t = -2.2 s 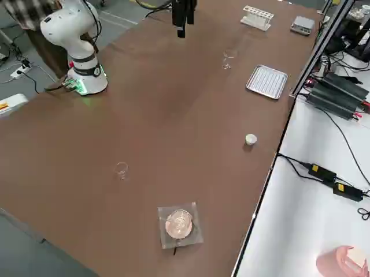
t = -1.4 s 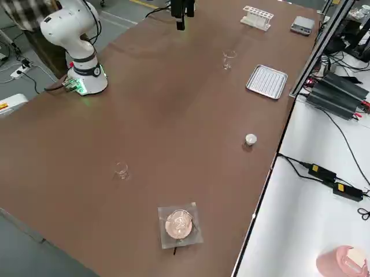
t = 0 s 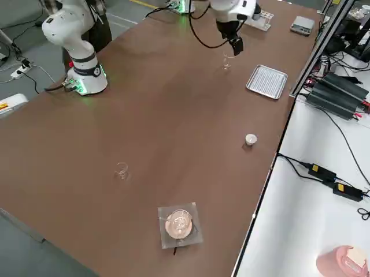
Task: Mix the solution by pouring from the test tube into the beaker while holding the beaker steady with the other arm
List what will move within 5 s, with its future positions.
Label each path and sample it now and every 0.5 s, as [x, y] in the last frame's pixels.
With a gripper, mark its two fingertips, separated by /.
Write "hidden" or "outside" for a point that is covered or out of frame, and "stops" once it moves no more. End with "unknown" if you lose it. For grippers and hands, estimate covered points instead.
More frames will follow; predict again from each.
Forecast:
robot's left gripper: outside outside outside outside/[265, 1] outside/[263, 4] [257, 4]/[263, 7] stops
robot's right gripper: [236, 54]/[225, 38] [245, 67]/[231, 56] [235, 72]/[221, 64] [229, 72]/[217, 64] [225, 73]/[214, 65] [227, 69]/[216, 63] [228, 70]/[216, 63] [229, 70]/[218, 63] stops

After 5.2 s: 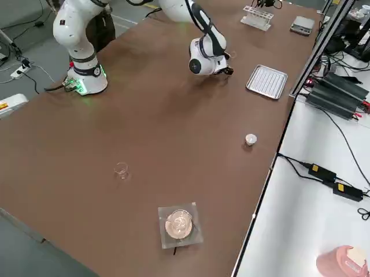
clear test tube: [253, 12] [254, 11] [254, 9] [255, 8] [256, 7] [257, 5] [257, 4] [258, 3] stops
robot's left gripper: [258, 4]/[261, 5] [259, 2]/[261, 3] [259, 1]/[262, 2] outside/[262, 0] outside outside outside outside outside stops

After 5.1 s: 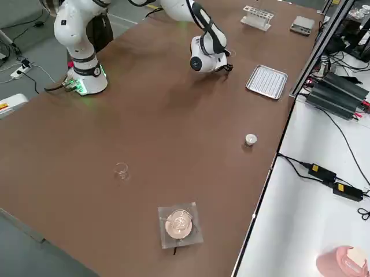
clear test tube: [260, 1] hidden hidden hidden hidden hidden [257, 6] [248, 15] [244, 23] [241, 30] [238, 37]
robot's left gripper: outside outside outside outside outside outside/[266, 2] [255, 6]/[257, 8] [246, 15]/[248, 17] [240, 24]/[242, 26] [233, 31]/[236, 33] [236, 37]/[239, 39]

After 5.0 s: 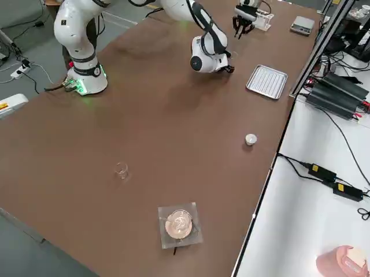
clear test tube: [238, 37] [237, 40] [237, 43] [238, 43] [239, 44] [241, 44] [242, 43] [243, 43] [244, 43] [245, 42] [247, 41]
robot's left gripper: [236, 37]/[239, 39] [235, 42]/[238, 44] [235, 44]/[238, 45] [236, 46]/[239, 47] [238, 46]/[241, 47] [239, 46]/[242, 47] [239, 47]/[242, 48] [240, 47]/[243, 47] stops

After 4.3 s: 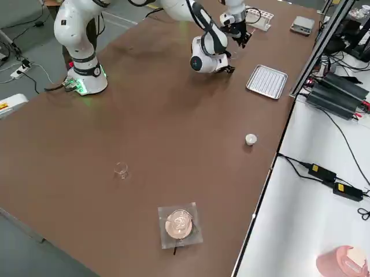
clear test tube: [245, 42] [246, 41] [247, 41] [247, 41] [251, 37] [261, 29] [271, 21] hidden hidden hidden hidden
robot's left gripper: [241, 47]/[244, 47] [243, 47]/[245, 47] [241, 49]/[244, 50] [242, 49]/[244, 50] [244, 48]/[247, 48] [253, 38]/[256, 38] [264, 25]/[267, 26] [268, 5]/[271, 6] outside outside outside

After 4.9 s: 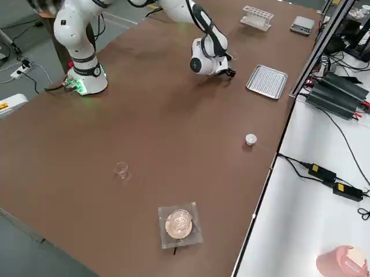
robot's right gripper: [234, 72]/[224, 65] [236, 72]/[225, 65] [237, 72]/[226, 64] [239, 71]/[228, 63] [242, 71]/[231, 63] [242, 71]/[232, 61] [243, 71]/[235, 59] [247, 70]/[242, 56] [249, 70]/[246, 55] [251, 69]/[249, 53] [249, 66]/[250, 50]

